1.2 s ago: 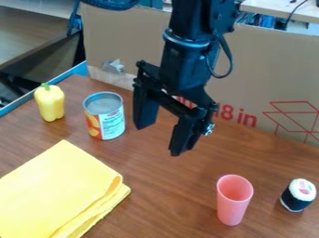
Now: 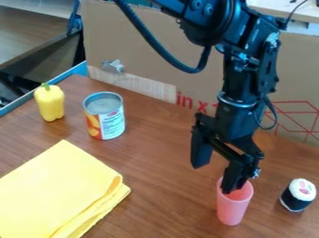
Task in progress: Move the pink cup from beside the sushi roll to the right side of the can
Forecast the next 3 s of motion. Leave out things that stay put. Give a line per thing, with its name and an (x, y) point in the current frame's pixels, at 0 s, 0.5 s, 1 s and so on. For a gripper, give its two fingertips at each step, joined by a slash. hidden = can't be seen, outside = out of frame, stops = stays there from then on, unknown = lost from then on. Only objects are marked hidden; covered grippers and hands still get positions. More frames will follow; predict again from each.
pink plastic cup: (234, 200) (233, 200) (233, 198) (221, 168) (189, 128) (165, 117) (158, 128)
black robot gripper: (199, 166)/(229, 192) (205, 176)/(231, 199) (216, 187)/(224, 193) (203, 156)/(211, 162) (173, 119)/(181, 123) (151, 110)/(158, 113) (146, 120)/(153, 123)

